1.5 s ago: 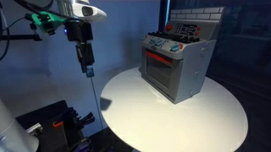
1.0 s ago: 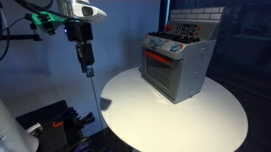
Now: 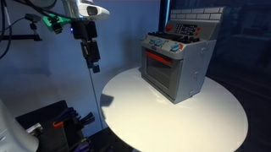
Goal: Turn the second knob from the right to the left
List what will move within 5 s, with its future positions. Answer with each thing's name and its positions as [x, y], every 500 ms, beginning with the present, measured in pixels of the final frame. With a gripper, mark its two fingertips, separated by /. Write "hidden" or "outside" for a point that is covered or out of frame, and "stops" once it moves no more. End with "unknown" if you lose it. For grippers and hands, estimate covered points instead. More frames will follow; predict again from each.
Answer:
gripper: [96, 73]/[91, 69] [100, 67]/[95, 62] [107, 57]/[101, 52] [116, 48]/[111, 43] [128, 44]/[123, 39] [137, 43]/[133, 36] [139, 44]/[136, 36] [140, 46]/[138, 37] [145, 46]/[142, 37] [150, 45]/[148, 35] [154, 45]/[152, 35]

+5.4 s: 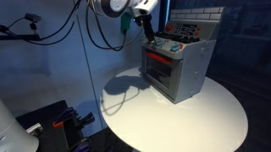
gripper: [154, 44]/[152, 34] [156, 43]/[154, 33] [157, 42]/[155, 32] [158, 42]/[156, 32] [159, 42]/[157, 33] [160, 43]/[158, 35] [161, 44]/[159, 36] [161, 44]/[160, 37] [161, 43]/[160, 37] [161, 43]/[161, 39] [161, 43]/[161, 39]

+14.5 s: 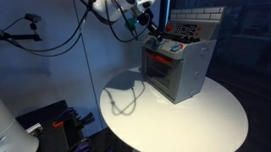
gripper: [161, 40]/[160, 40] [162, 40]/[160, 40] [161, 40]/[160, 40] [161, 40]/[160, 40] [161, 39]/[160, 40] [163, 38]/[160, 39] [171, 32]/[164, 35] [170, 32]/[162, 34] [162, 35]/[155, 36] [153, 37]/[147, 37] [143, 40]/[138, 39]

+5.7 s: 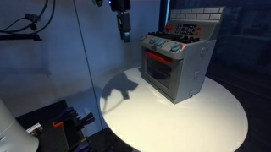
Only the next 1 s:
gripper: [127, 42]/[124, 40] [111, 37]/[109, 35] [106, 34]/[106, 32]

